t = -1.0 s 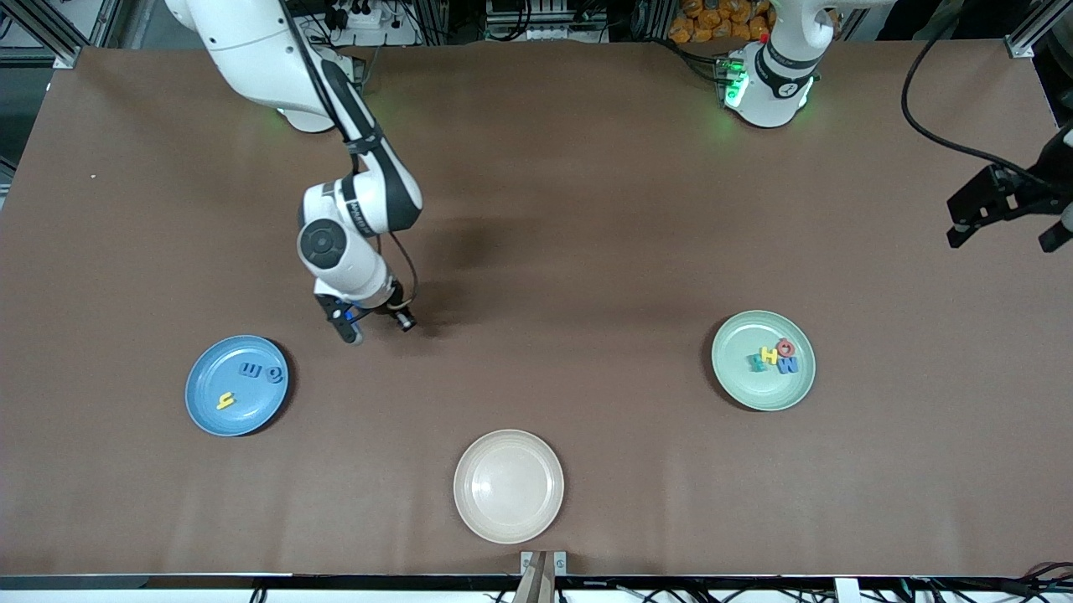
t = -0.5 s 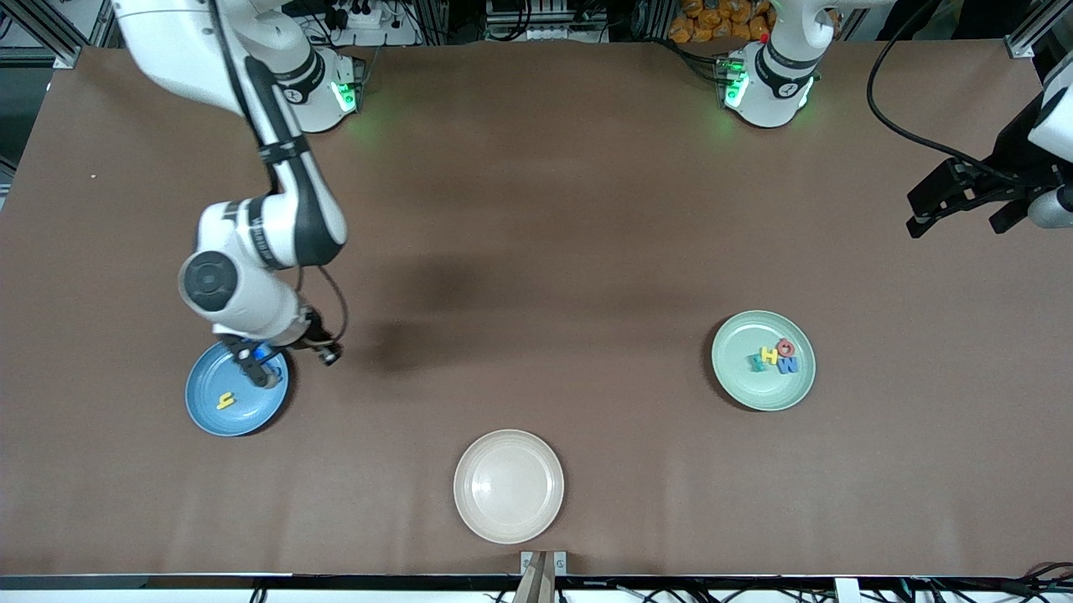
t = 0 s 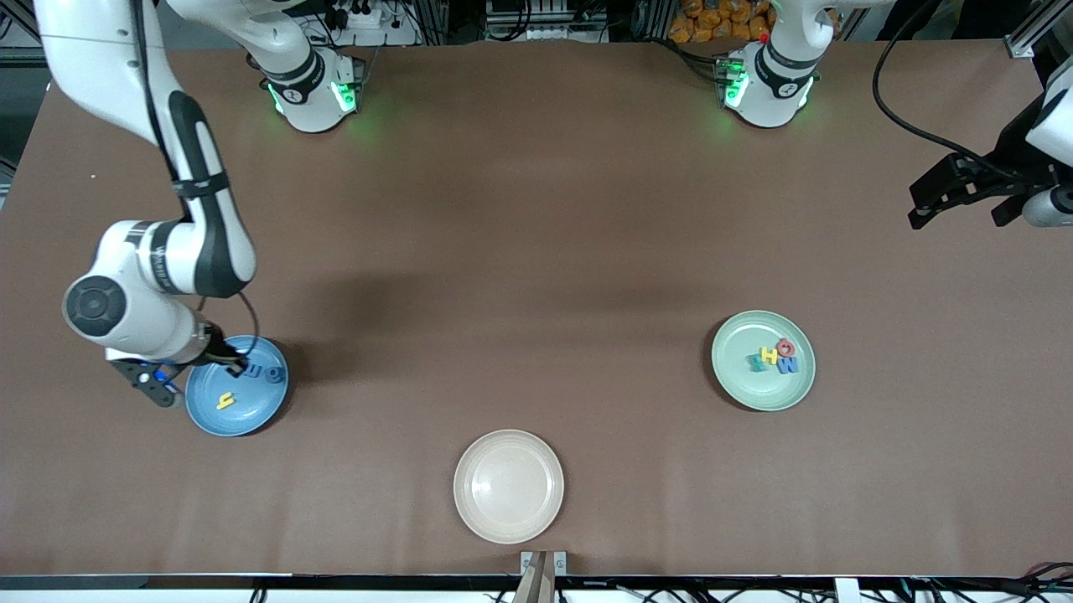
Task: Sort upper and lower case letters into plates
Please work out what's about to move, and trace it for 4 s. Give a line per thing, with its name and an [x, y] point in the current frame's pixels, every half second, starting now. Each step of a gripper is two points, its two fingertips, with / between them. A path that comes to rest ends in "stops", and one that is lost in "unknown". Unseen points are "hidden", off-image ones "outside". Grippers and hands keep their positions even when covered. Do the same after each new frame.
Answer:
robot's right gripper: [232, 353]/[242, 362] [190, 354]/[201, 362] [171, 348]/[206, 374] [174, 360]/[218, 379] [175, 331]/[225, 333] [144, 287]/[207, 281] [96, 251]/[169, 243] [97, 233]/[168, 221] [82, 220]/[155, 211]

